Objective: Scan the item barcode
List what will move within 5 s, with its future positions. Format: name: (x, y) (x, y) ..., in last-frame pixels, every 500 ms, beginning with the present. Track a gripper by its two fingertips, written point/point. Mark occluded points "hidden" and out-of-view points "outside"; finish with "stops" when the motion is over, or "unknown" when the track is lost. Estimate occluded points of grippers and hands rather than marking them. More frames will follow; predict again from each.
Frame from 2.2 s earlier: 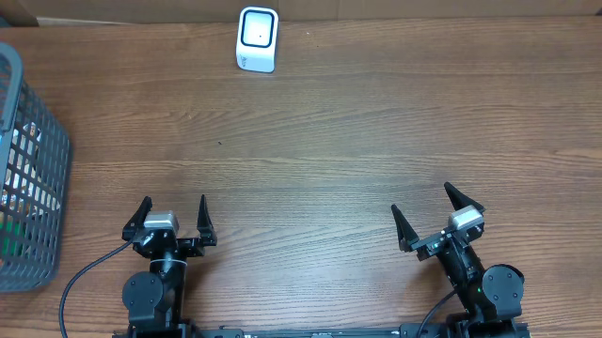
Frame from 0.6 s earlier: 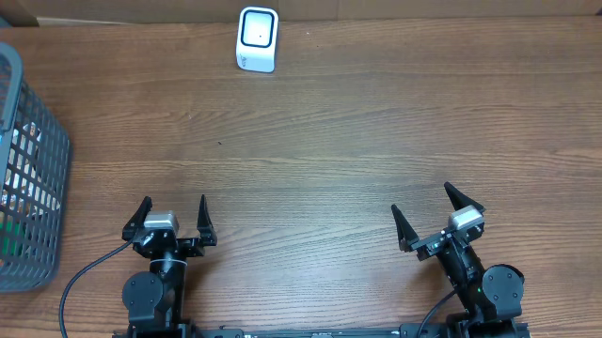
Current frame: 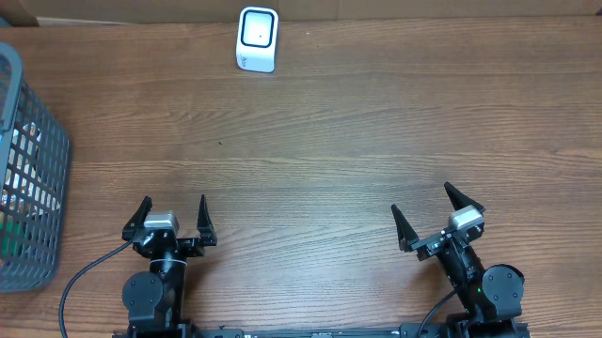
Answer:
robot's left gripper: (150, 199)/(202, 197) (150, 199)/(201, 197) (132, 184)/(189, 182) (117, 136)/(179, 132) (143, 116)/(197, 110) outside/(41, 61) outside outside outside outside/(5, 218) (7, 271)/(25, 228)

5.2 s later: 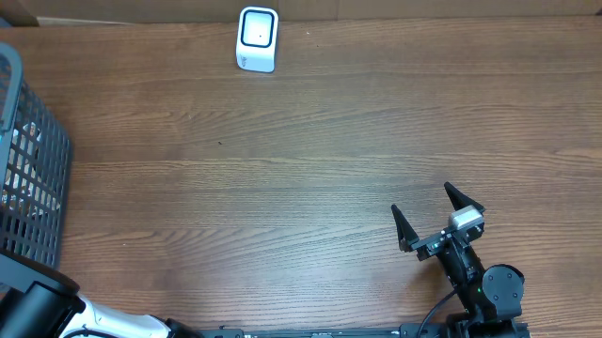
green-lidded jar: hidden hidden hidden (51, 63) (237, 113) (296, 166) (319, 179) (328, 170) stops
robot's left gripper: (10, 264)/(23, 234) outside/(7, 228) outside (23, 86)/(50, 57) (211, 111)/(246, 107) (281, 160)/(310, 163) (305, 175)/(332, 179) (312, 165)/(343, 170) (305, 165)/(344, 171) (234, 81)/(285, 74) outside

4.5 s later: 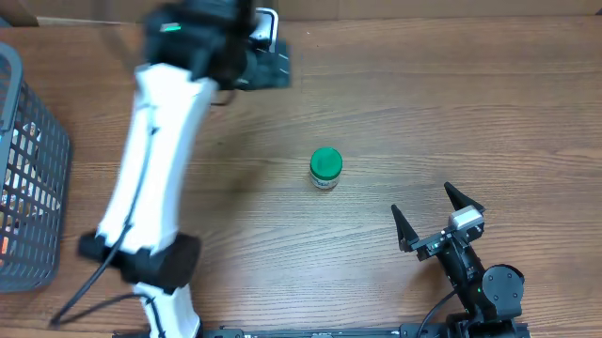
cream and brown snack pouch: (19, 175) (19, 175) (19, 175) (19, 175) (19, 175) (17, 177) (15, 177) hidden (137, 51) (211, 98) (261, 146)
robot's left gripper: (234, 81)/(285, 74) outside outside outside/(6, 147) outside/(32, 162) (19, 194)/(25, 189) (7, 184)/(7, 184) outside (14, 57)/(14, 57) (239, 111)/(239, 111) (270, 159)/(271, 159)

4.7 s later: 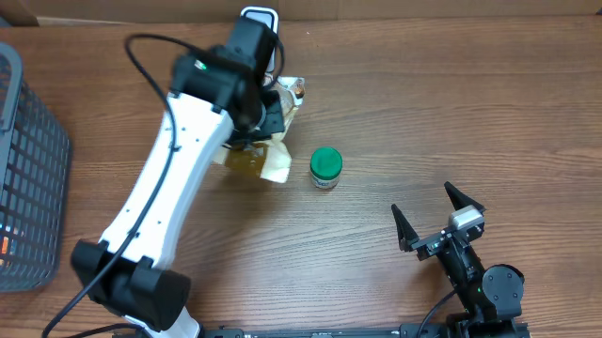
cream and brown snack pouch: (261, 130) (261, 157) (262, 184) stops
orange tissue pack: (4, 240) (4, 240) (4, 240) (4, 240) (4, 240) (4, 240) (4, 240) hidden hidden hidden (2, 116)
robot's left gripper: (265, 132)/(265, 132) (269, 179)/(274, 177) (259, 172)/(287, 162) (129, 92)/(174, 69) outside outside outside outside/(18, 222) (12, 239)/(12, 239) outside outside

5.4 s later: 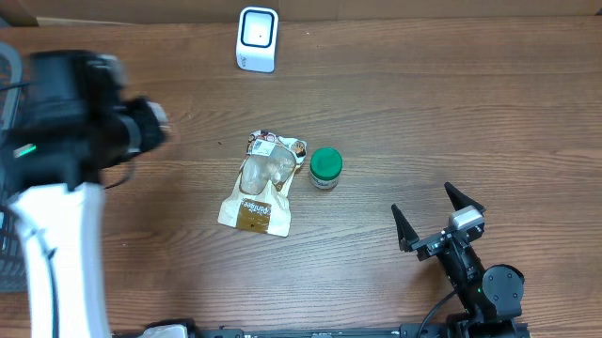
orange tissue pack: (150, 118) (212, 187) (219, 190) stops
robot's left gripper: (162, 126)/(163, 126) (220, 177)/(220, 177) (209, 186)/(234, 176) (142, 114)/(178, 96) outside outside outside outside/(4, 212) (4, 228)/(5, 227) outside outside

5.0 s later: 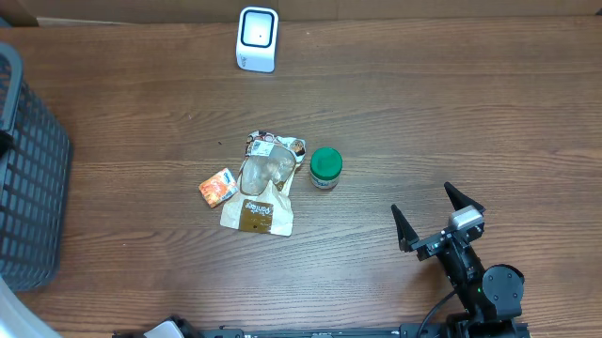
teal tissue pack: hidden (105, 165) (165, 192) (182, 182) stops
robot's left gripper: outside (120, 145)/(120, 145) (173, 183)/(173, 183) (170, 184)/(191, 176) (153, 151)/(183, 142) outside outside outside outside outside outside

